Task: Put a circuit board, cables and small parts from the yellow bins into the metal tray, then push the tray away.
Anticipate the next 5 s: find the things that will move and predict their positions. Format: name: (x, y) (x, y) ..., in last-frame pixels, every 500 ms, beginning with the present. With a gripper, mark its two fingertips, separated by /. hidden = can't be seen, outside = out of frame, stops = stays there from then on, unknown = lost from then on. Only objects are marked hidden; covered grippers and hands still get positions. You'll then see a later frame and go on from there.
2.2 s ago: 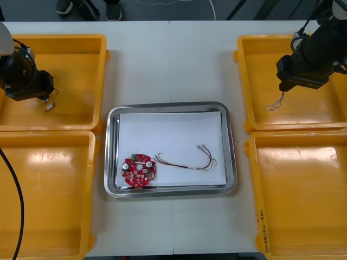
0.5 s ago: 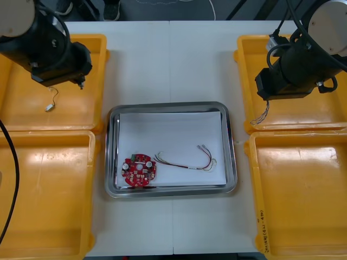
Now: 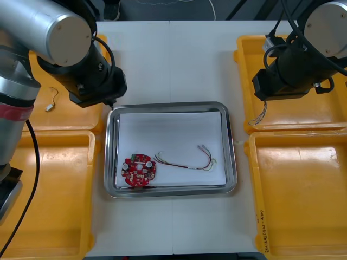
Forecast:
small silver motor with wires: (111, 105) (124, 116) (134, 125) (134, 127) (135, 130) stops
black and white twisted cable: (262, 110) (261, 111) (261, 111) (260, 111) (260, 111) (258, 112) (248, 116) (231, 120) (210, 118) (195, 116) (191, 121)
robot's left gripper: (114, 101)/(112, 102) (129, 118)/(126, 118) (138, 124)/(136, 124) (139, 132)/(136, 132) (146, 133)/(131, 135) (146, 127)/(129, 129) (137, 98)/(118, 101) (105, 78)/(86, 82) (74, 78)/(56, 78) (52, 94)/(36, 89) (50, 96)/(35, 93)
robot's right gripper: (260, 99)/(261, 99) (259, 99)/(260, 99) (259, 99)/(260, 99) (258, 99)/(259, 99) (258, 99)/(259, 99) (257, 100)/(258, 100) (247, 105)/(248, 105) (222, 105)/(223, 105) (201, 110)/(201, 110) (193, 114)/(194, 113) (193, 122)/(193, 121)

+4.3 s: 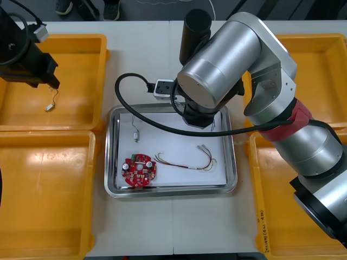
small silver motor with wires: (51, 102) (51, 102) (51, 102) (51, 102) (51, 102) (51, 102) (51, 102) hidden hidden hidden (77, 68)
black and white twisted cable: (196, 114) (193, 119) (189, 124) (188, 126) stops
robot's left gripper: (60, 86)/(42, 85) (49, 97)/(34, 93) (51, 96)/(36, 93) (54, 97)/(39, 95) (61, 109)/(47, 106) (61, 111)/(47, 108) (58, 110)/(51, 108) (56, 110)/(52, 109) (56, 90)/(53, 89) (61, 70)/(57, 71) (84, 59)/(80, 60)
robot's right gripper: (194, 111)/(194, 110) (194, 118)/(194, 117) (190, 125)/(189, 125) (188, 125)/(188, 125) (189, 133)/(187, 120) (193, 133)/(191, 118) (216, 107)/(219, 91) (231, 96)/(241, 85) (266, 94)/(279, 89) (295, 115)/(311, 114) (306, 138)/(322, 137)

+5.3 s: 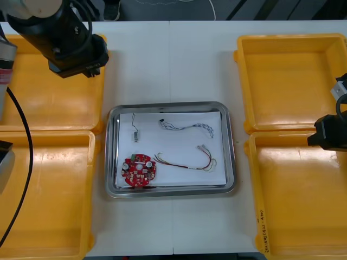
small silver motor with wires: (92, 73) (123, 95) (139, 113) (143, 127) (150, 130) (153, 133) (154, 135) (154, 132) stops
robot's left gripper: (99, 73)/(95, 75) (129, 96)/(125, 97) (145, 114)/(141, 115) (148, 128)/(144, 129) (157, 130)/(153, 130) (157, 137)/(153, 137) (160, 138)/(149, 139) (162, 135)/(146, 136) (151, 112)/(133, 116) (116, 90)/(97, 95) (75, 93)/(55, 94)
robot's right gripper: (306, 144)/(323, 146) (307, 151)/(323, 152) (306, 150)/(323, 151) (305, 148)/(321, 150) (302, 148)/(319, 150) (302, 148)/(319, 150) (302, 148)/(318, 150) (301, 148)/(318, 151) (300, 148)/(317, 151) (289, 150)/(306, 149) (274, 160)/(289, 154)

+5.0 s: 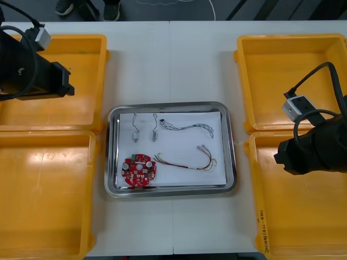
small silver motor with wires: (136, 132) (136, 132) (136, 132) (136, 132) (136, 132) (136, 132) (136, 132) (136, 130) (136, 128) (136, 126) (138, 121)
small silver motor with wires: (154, 132) (154, 132) (154, 132) (154, 132) (154, 132) (154, 132) (154, 132) (154, 130) (155, 128) (155, 126) (156, 120)
black and white twisted cable: (188, 127) (188, 127) (188, 127) (188, 127) (188, 127) (188, 127) (188, 127) (188, 126) (188, 124) (188, 122) (189, 118)
metal tray lined with white paper: (170, 149) (170, 149) (170, 149) (170, 149) (170, 149) (170, 149) (170, 149) (170, 148) (170, 146) (170, 144) (171, 139)
red circuit board: (139, 171) (139, 171) (139, 171) (139, 171) (139, 171) (139, 171) (139, 171) (139, 169) (139, 167) (139, 164) (140, 158)
red, black and yellow cable: (189, 161) (189, 161) (189, 161) (189, 161) (189, 161) (189, 161) (189, 161) (189, 160) (189, 158) (189, 156) (189, 154)
robot's left gripper: (75, 93)/(55, 94) (45, 110)/(26, 114) (33, 130)/(12, 133) (23, 140)/(2, 142) (21, 144)/outside stops
robot's right gripper: (274, 160)/(289, 154) (252, 168)/(264, 157) (230, 174)/(238, 159) (219, 185)/(223, 169) (199, 188)/(201, 171) (188, 191)/(188, 175) (180, 198)/(180, 181) (177, 198)/(177, 182) (177, 196)/(177, 184) (178, 190)/(177, 184) (178, 185)/(178, 179)

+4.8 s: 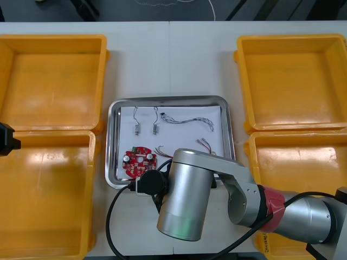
small silver motor with wires: (137, 125) (139, 117) (141, 109) (145, 97) (146, 84) (143, 73) (142, 66) (144, 57) (146, 49) (147, 47) (146, 47)
small silver motor with wires: (155, 124) (157, 116) (159, 109) (163, 98) (164, 84) (161, 73) (159, 66) (161, 57) (163, 50) (163, 47) (162, 47)
black and white twisted cable: (188, 121) (190, 114) (192, 107) (194, 97) (194, 84) (191, 73) (188, 65) (190, 56) (191, 49) (192, 47) (191, 46)
metal tray lined with white paper: (170, 142) (172, 134) (173, 126) (176, 115) (175, 101) (173, 89) (171, 81) (173, 71) (175, 63) (175, 60) (175, 60)
red circuit board: (139, 162) (141, 154) (142, 145) (146, 133) (146, 118) (144, 106) (143, 98) (146, 88) (148, 80) (148, 77) (147, 77)
red, black and yellow cable: (189, 154) hidden hidden hidden (192, 106) (191, 100) (189, 92) (191, 82) (192, 75) (192, 72) (192, 72)
robot's right gripper: (178, 187)/(178, 182) (179, 181)/(179, 176) (180, 169)/(180, 164) (183, 156)/(183, 151) (182, 142)/(182, 137) (179, 130)/(179, 125) (178, 120)/(178, 116) (180, 108)/(180, 104) (180, 99)/(180, 95) (181, 96)/(181, 92) (180, 99)/(180, 87)

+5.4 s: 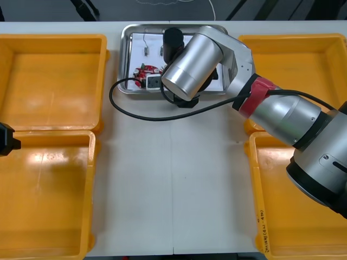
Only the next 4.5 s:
robot's right gripper: (181, 100)/(182, 84) (178, 91)/(179, 74) (200, 88)/(206, 72) (231, 82)/(246, 70) (267, 102)/(284, 96) (289, 131)/(307, 127) (305, 146)/(324, 143) (311, 142)/(331, 140) stops

